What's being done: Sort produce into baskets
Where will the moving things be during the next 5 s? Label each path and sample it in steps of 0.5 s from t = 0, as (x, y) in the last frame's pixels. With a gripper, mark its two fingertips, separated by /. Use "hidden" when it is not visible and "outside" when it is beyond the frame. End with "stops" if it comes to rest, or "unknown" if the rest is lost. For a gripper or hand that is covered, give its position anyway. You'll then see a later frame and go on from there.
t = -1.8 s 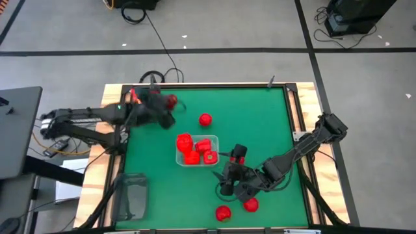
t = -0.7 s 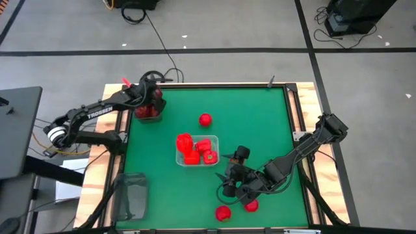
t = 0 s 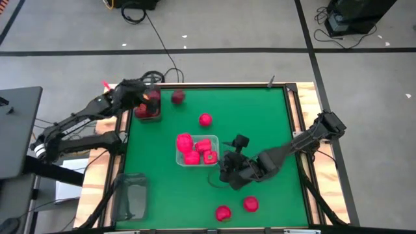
dark red apple: (177, 98) (205, 92) (222, 101) (237, 109) hidden (246, 111) hidden hidden hidden (199, 132) (199, 132)
robot's left gripper: (144, 89)/(157, 97) (149, 95)/(161, 105) (158, 100)/(168, 111) (160, 101)/(170, 112) (160, 107)/(169, 118) (161, 107)/(170, 118) (161, 107)/(171, 118) (175, 108)/(182, 120) (191, 121)/(192, 135) (202, 127)/(200, 142) (201, 125)/(200, 136)
robot's right gripper: (216, 159)/(223, 143) (216, 148)/(222, 133) (221, 146)/(227, 131) (229, 119)/(238, 108) (241, 118)/(252, 110) (241, 113)/(251, 106) (243, 112)/(251, 106) (232, 115)/(238, 108) (205, 135)/(206, 123) (202, 141)/(203, 130) (202, 139)/(204, 125)

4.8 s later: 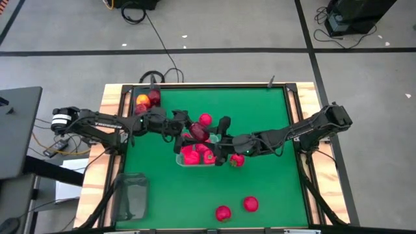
dark red apple: (199, 132) hidden hidden hidden hidden hidden hidden hidden (148, 89) stops
red tomato: (205, 120) (205, 120) (205, 120) (205, 120) (205, 120) (205, 120) (201, 119) (196, 119) (191, 118) (188, 117) (185, 116)
robot's left gripper: (203, 129)/(202, 140) (172, 104)/(179, 113) (146, 93)/(157, 98) (140, 85)/(152, 90) (140, 85)/(154, 91) (147, 83)/(160, 90) (172, 89)/(182, 100) (180, 100)/(187, 113) (179, 109)/(186, 122) (182, 101)/(189, 114) (184, 112)/(189, 122)
robot's right gripper: (202, 141)/(203, 129) (208, 135)/(214, 121) (204, 138)/(209, 124) (204, 140)/(209, 126) (205, 149)/(210, 134) (210, 135)/(215, 122) (204, 115)/(209, 105) (204, 122)/(208, 112) (202, 126)/(207, 117) (201, 120)/(206, 111) (204, 126)/(208, 115)

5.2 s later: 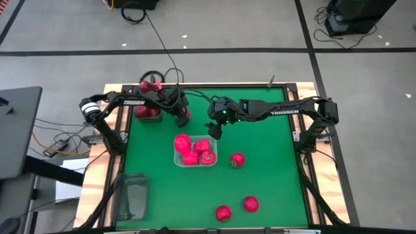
red tomato: (184, 115) (166, 118) (136, 149) (131, 172) (133, 183) (136, 189) (138, 178) hidden hidden hidden (128, 190)
red tomato: (237, 159) (237, 159) (237, 159) (237, 159) (237, 159) (237, 159) (237, 159) (254, 160) (271, 160) hidden (277, 133)
robot's left gripper: (183, 111)/(188, 120) (167, 114)/(170, 123) (139, 146)/(139, 156) (132, 167)/(132, 178) (132, 180)/(131, 191) (132, 180)/(131, 193) (146, 167)/(145, 181) (156, 164)/(156, 178) (167, 174)/(165, 189) (165, 176)/(166, 190) (157, 173)/(160, 186)
robot's right gripper: (205, 125)/(208, 115) (206, 120)/(209, 111) (201, 108)/(206, 99) (197, 111)/(201, 101) (197, 114)/(201, 104) (203, 118)/(209, 109) (221, 138)/(227, 129) (233, 158)/(241, 147) (237, 159)/(245, 149) (233, 167)/(241, 156) (268, 166)/(277, 155)

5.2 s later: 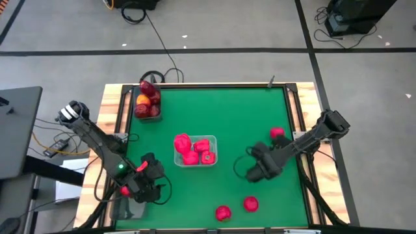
red tomato: (277, 133) hidden (275, 122) (284, 125) (287, 130) (287, 132) (268, 131) (222, 130) (214, 142) (201, 154) (172, 172)
robot's left gripper: (164, 171)/(166, 184) (170, 164)/(174, 178) (171, 164)/(175, 178) (171, 165)/(175, 178) (172, 165)/(175, 179) (172, 166)/(176, 179) (173, 163)/(177, 176) (187, 153)/(192, 168) (200, 142)/(205, 158) (208, 141)/(212, 156) (184, 155)/(184, 168)
robot's right gripper: (266, 159)/(275, 148) (269, 131)/(280, 123) (265, 118)/(277, 113) (267, 123)/(279, 117) (280, 131)/(292, 124) (281, 136)/(292, 127) (271, 129)/(279, 122) (224, 135)/(227, 123) (214, 155)/(215, 141) (209, 157)/(209, 144) (213, 161)/(218, 144)

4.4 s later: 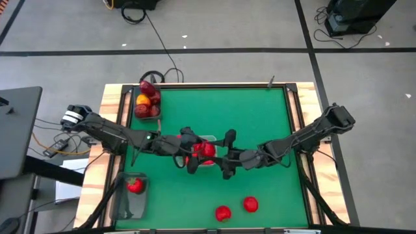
red tomato: (207, 151) (178, 169) (148, 187) hidden hidden hidden hidden hidden hidden (127, 204) (128, 204)
red tomato: (251, 204) (251, 204) (251, 204) (251, 204) (251, 204) (249, 205) (247, 206) (243, 205) (227, 196) (212, 186) (209, 185)
robot's left gripper: (207, 141)/(211, 157) (196, 148)/(198, 161) (145, 178)/(146, 191) (129, 192)/(131, 207) (127, 186)/(131, 202) (154, 166)/(160, 182) (162, 169)/(166, 187) (162, 169)/(167, 187) (170, 171)/(174, 189) (187, 177)/(189, 195) (201, 180)/(203, 198)
robot's right gripper: (209, 157)/(209, 144) (211, 154)/(216, 138) (219, 178)/(222, 162) (223, 185)/(225, 169) (234, 191)/(237, 176) (251, 200)/(257, 186) (252, 207)/(259, 195) (245, 215)/(252, 202) (233, 197)/(237, 191) (216, 199)/(217, 193) (217, 196)/(217, 189)

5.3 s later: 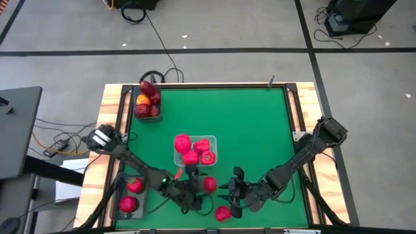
red tomato: (209, 185) (208, 185) (163, 186) hidden hidden hidden hidden (129, 183) (129, 183) (129, 183) hidden
red tomato: (223, 213) (223, 213) (223, 213) (223, 213) (223, 213) (223, 213) (223, 213) (223, 213) (221, 207) (219, 201) (174, 188)
robot's left gripper: (208, 175)/(210, 192) (212, 180)/(213, 191) (167, 180)/(169, 190) (129, 176)/(133, 185) (124, 173)/(131, 188) (171, 186)/(173, 206) (215, 195)/(214, 215) (225, 202)/(223, 219) (226, 205)/(224, 217) (221, 196)/(219, 208) (159, 182)/(161, 194)
robot's right gripper: (218, 196)/(219, 188) (219, 196)/(220, 188) (219, 195)/(220, 187) (216, 188)/(217, 180) (217, 196)/(217, 185) (229, 219)/(226, 206) (232, 214)/(230, 201) (234, 209)/(234, 195) (235, 209)/(236, 196) (236, 210)/(236, 196) (232, 202)/(234, 189)

